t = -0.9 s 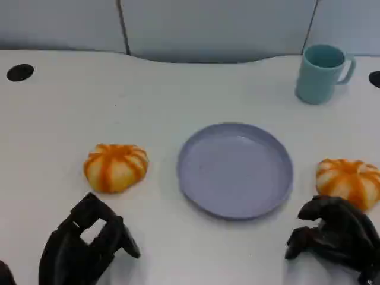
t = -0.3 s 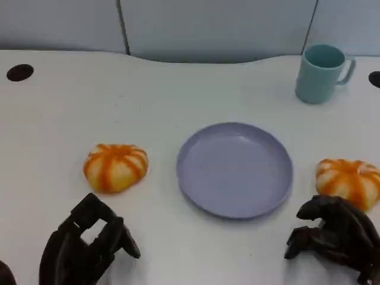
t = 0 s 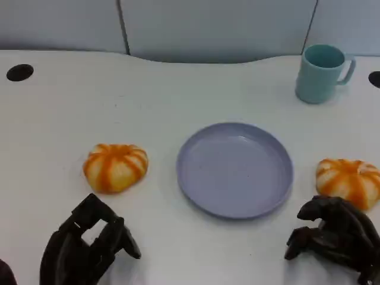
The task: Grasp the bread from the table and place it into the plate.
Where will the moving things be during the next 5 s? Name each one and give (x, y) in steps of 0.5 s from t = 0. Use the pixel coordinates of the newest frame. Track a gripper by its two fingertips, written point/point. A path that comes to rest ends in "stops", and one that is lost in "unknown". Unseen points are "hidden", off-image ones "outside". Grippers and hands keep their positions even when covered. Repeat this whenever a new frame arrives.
orange striped bread bun: (116, 168) (116, 168) (116, 168) (116, 168) (117, 166) (119, 163) (121, 160) (122, 163) (128, 164) (130, 171) (133, 147)
left gripper: (138, 256)/(121, 225) (144, 223)/(148, 188) (127, 212)/(143, 140) (111, 206)/(140, 132) (108, 197)/(136, 131) (107, 188)/(133, 131) (107, 182)/(130, 134) (115, 194)/(133, 148) (118, 193)/(139, 148) (116, 194)/(136, 154) (118, 172)/(135, 131)
right gripper: (287, 258)/(299, 216) (286, 257)/(299, 216) (283, 255)/(296, 214) (280, 256)/(292, 215) (279, 257)/(291, 215) (279, 257)/(291, 216) (280, 258)/(292, 217) (280, 261)/(292, 220) (281, 265)/(293, 223) stops

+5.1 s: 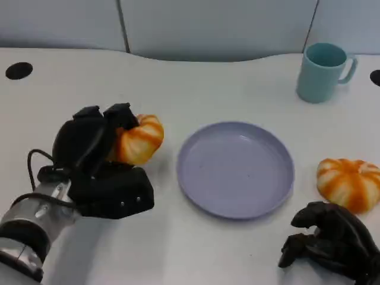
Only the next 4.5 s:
orange striped bread bun: (133, 140) (172, 145) (210, 149) (230, 160) (223, 179) stops
left gripper: (119, 166)/(135, 125) (154, 168)/(176, 130) (190, 169)/(218, 134) (211, 174)/(241, 140) (216, 178)/(243, 133) (225, 171)/(246, 108) (176, 170)/(193, 105) (166, 206)/(148, 169) (142, 248)/(121, 215) (142, 249)/(121, 217)
right gripper: (281, 266)/(293, 224) (278, 268)/(290, 225) (275, 270)/(286, 227) (273, 271)/(284, 227) (273, 271)/(283, 227) (273, 269)/(284, 226) (278, 265)/(289, 223) (280, 264)/(292, 222) (281, 264)/(293, 223) (283, 263)/(295, 222)

